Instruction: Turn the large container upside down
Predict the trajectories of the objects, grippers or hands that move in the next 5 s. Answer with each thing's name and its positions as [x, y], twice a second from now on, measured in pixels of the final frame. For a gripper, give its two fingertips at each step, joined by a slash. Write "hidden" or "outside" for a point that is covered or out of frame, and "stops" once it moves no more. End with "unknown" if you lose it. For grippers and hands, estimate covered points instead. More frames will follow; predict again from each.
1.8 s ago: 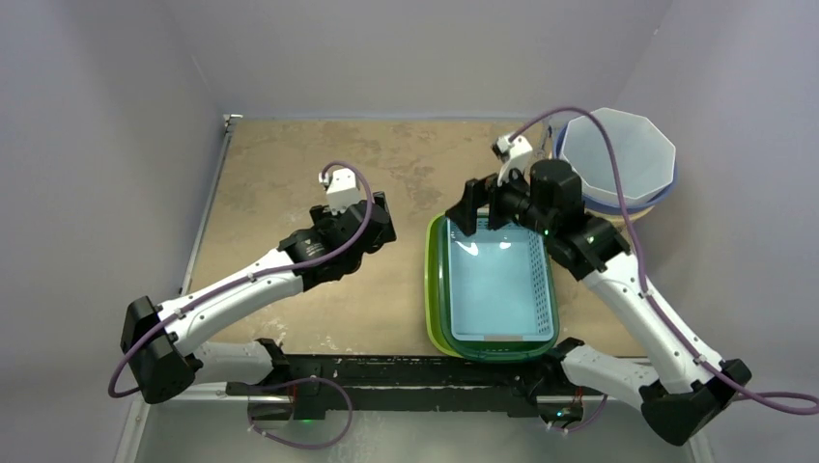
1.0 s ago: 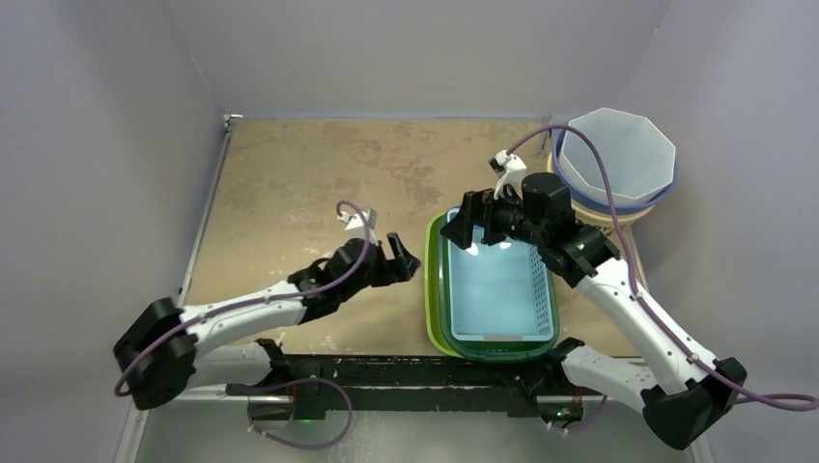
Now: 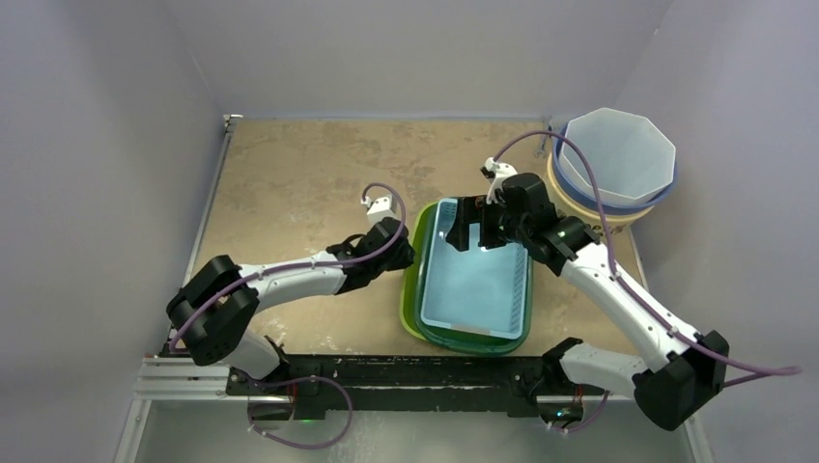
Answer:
light blue basket: [477, 269] [421, 234] [394, 233] [367, 232] [327, 235] [314, 237] [314, 237] [314, 237] [310, 236] [279, 231] [274, 230]
dark green tray: [475, 279] [423, 242] [395, 241] [368, 241] [329, 243] [317, 244] [316, 244] [316, 244] [312, 243] [282, 238] [277, 238]
lime green tray: [463, 276] [414, 247] [389, 246] [364, 245] [334, 246] [326, 247] [326, 247] [325, 247] [321, 246] [291, 242] [287, 242]
robot's left gripper: [407, 251]/[411, 251] [349, 239]/[359, 236] [314, 238]/[343, 229] [305, 230]/[335, 217] [287, 228]/[318, 213] [347, 223]/[376, 217] [408, 252]/[436, 257] [408, 249]/[437, 255] [399, 254]/[428, 256] [364, 260]/[394, 257] [369, 256]/[397, 253]
robot's right gripper: [448, 237]/[482, 231] [452, 221]/[488, 216] [447, 240]/[482, 236] [405, 252]/[436, 247] [360, 253]/[392, 240] [426, 188]/[469, 181] [522, 146]/[570, 152] [538, 148]/[584, 157] [529, 158]/[573, 163] [540, 152]/[581, 160] [538, 153]/[542, 154]

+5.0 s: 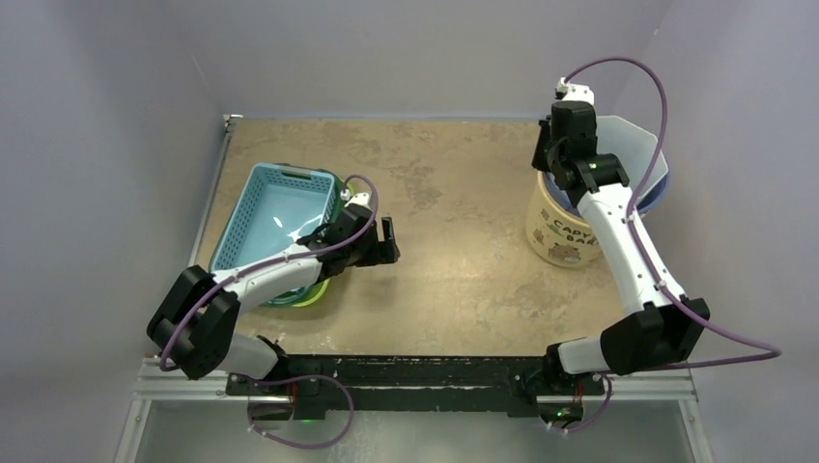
large white octagonal container: [605, 171] [509, 172] [437, 172] [436, 171] [436, 171] [429, 170] [436, 159] [434, 156] [424, 153] stops
blue bucket: [599, 187] [506, 185] [436, 183] [436, 183] [438, 183] [428, 183] [434, 183] [433, 184] [418, 186] stops
cream printed bucket: [578, 210] [496, 208] [435, 207] [435, 207] [435, 207] [426, 207] [430, 207] [430, 208] [416, 211] stops
robot's left gripper: [369, 255]/[397, 252] [344, 235]/[375, 230] [298, 229]/[333, 217] [317, 188]/[359, 180] [347, 164]/[387, 164] [342, 153]/[383, 148] [370, 166]/[401, 159] [377, 138]/[405, 130] [362, 145]/[380, 142] [364, 140]/[386, 138] [372, 142]/[381, 141]
robot's right gripper: [539, 154]/[542, 154] [442, 178]/[443, 178] [381, 202]/[397, 190] [450, 146]/[481, 139] [474, 158]/[491, 158] [477, 151]/[477, 151] [486, 141]/[486, 141] [485, 131]/[485, 131] [473, 122]/[473, 122] stops

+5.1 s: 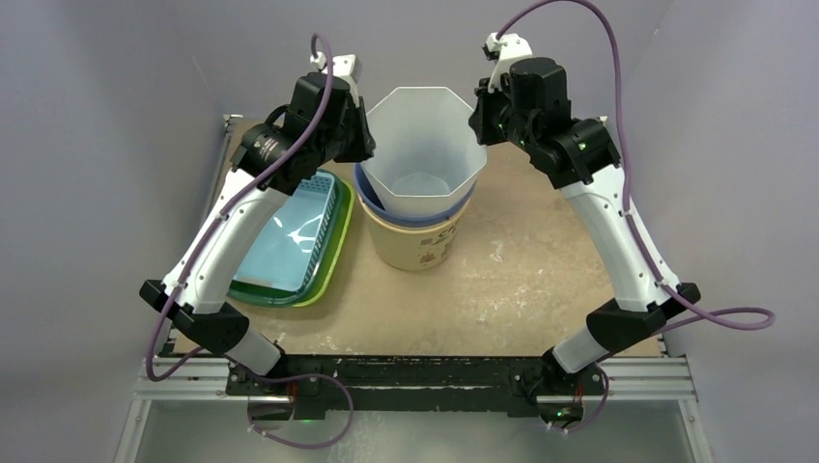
large white octagonal container: [422, 155] [413, 158] [410, 145] [407, 132] [388, 123] [366, 146] [366, 176] [407, 236] [420, 268] [428, 277] [431, 277]
blue bucket: [415, 187] [417, 188] [422, 182] [428, 175] [430, 167] [431, 162] stops
cream printed bucket: [413, 211] [416, 210] [421, 205] [425, 200] [428, 193] stops
robot's left gripper: [371, 143]/[375, 143] [357, 154]/[358, 153] [344, 132]/[346, 131] [345, 124]/[346, 123] [322, 112]/[323, 111] [294, 146]/[295, 145] [295, 166]/[296, 165] [354, 218]/[355, 218] [361, 268]/[362, 268] [372, 288]/[373, 288] [373, 287]/[375, 284]
robot's right gripper: [472, 118]/[472, 118] [450, 121]/[464, 118] [495, 143]/[526, 140] [448, 223]/[468, 223] [440, 206]/[462, 212] [459, 197]/[484, 206] [486, 190]/[516, 203] [537, 165]/[571, 183] [484, 165]/[515, 165] [441, 228]/[461, 201] [431, 281]/[444, 246]

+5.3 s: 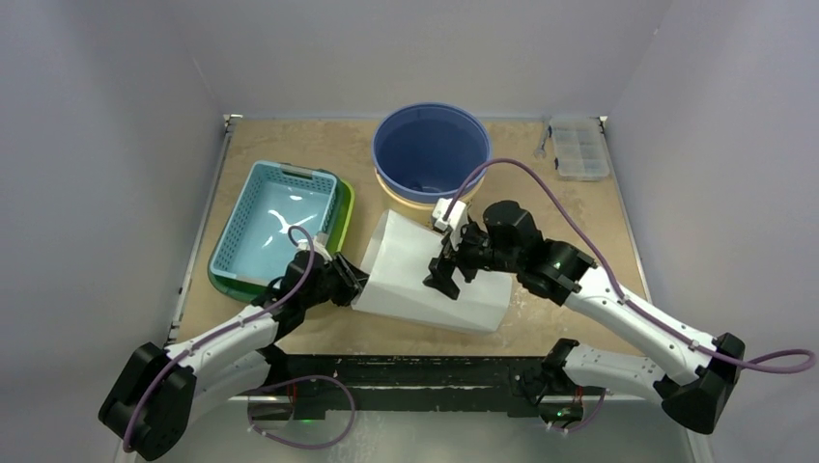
robot's left gripper: [372, 286]/[377, 280] [361, 289]/[381, 275] [358, 288]/[384, 274] [368, 291]/[399, 280] [346, 275]/[382, 265] [318, 260]/[357, 248] [309, 245]/[348, 230] [324, 237]/[359, 224] [338, 238]/[373, 229] [353, 244]/[385, 237] [369, 250]/[387, 246]
robot's right gripper: [424, 280]/[440, 244] [423, 279]/[441, 242] [426, 275]/[446, 239] [415, 273]/[434, 237] [419, 275]/[441, 242] [421, 272]/[444, 240] [427, 264]/[454, 233] [423, 248]/[454, 223] [419, 246]/[452, 225] [418, 245]/[451, 226] [434, 228]/[472, 216]

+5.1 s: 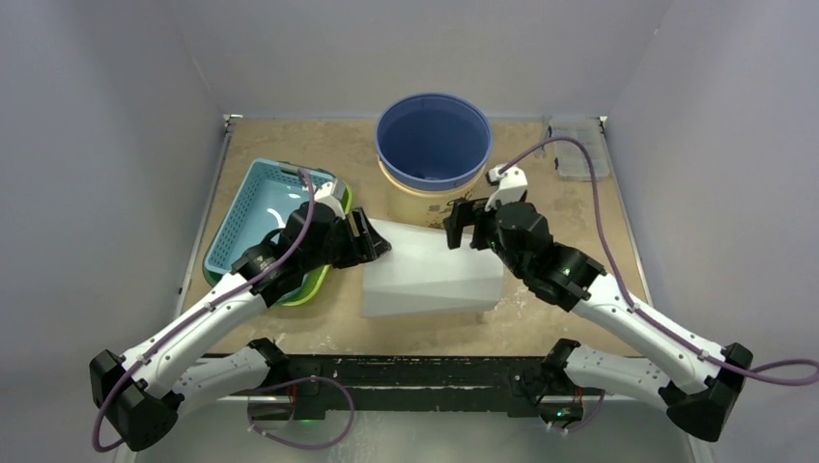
large white octagonal container: [430, 269] [430, 269] [430, 269] [432, 269] [436, 267] [441, 265] [450, 261] [463, 245] [460, 240] [433, 243] [426, 244]
robot's left gripper: [367, 250]/[389, 245] [360, 253]/[393, 247] [360, 250]/[389, 246] [367, 251]/[375, 250] [378, 250]/[382, 250] [380, 252]/[384, 252] [389, 261]/[392, 261] [400, 280]/[402, 280] [401, 288]/[402, 288] [399, 291]/[400, 291] [384, 275]/[392, 274]
robot's right gripper: [447, 218]/[486, 211] [490, 216]/[518, 231] [477, 232]/[494, 253] [478, 229]/[494, 250] [484, 233]/[497, 247] [495, 231]/[502, 237] [511, 222]/[517, 227] [504, 197]/[513, 198] [483, 200]/[494, 196] [448, 224]/[460, 216] [448, 220]/[468, 206]

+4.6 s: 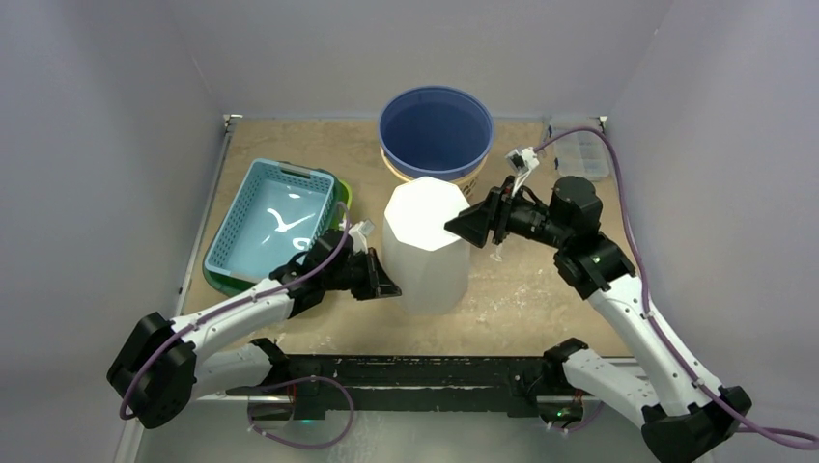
large white octagonal container: [426, 244] [426, 244] [426, 244] [427, 244] [437, 242] [451, 239] [490, 236] [500, 235] [497, 254] [505, 257] [559, 243]
robot's left gripper: [399, 291]/[400, 290] [377, 268]/[387, 266] [335, 261]/[362, 255] [292, 262]/[330, 247] [277, 264]/[311, 245] [288, 266]/[327, 253] [314, 248]/[354, 254] [314, 245]/[354, 251] [313, 244]/[352, 250] [301, 244]/[341, 247] [300, 245]/[340, 249]
robot's right gripper: [446, 223]/[458, 214] [447, 221]/[468, 206] [396, 238]/[429, 214] [377, 228]/[418, 203] [372, 226]/[412, 203] [414, 212]/[457, 198] [473, 196]/[519, 192] [420, 200]/[460, 191] [413, 201]/[450, 187] [398, 274]/[432, 260] [467, 237]/[507, 237]

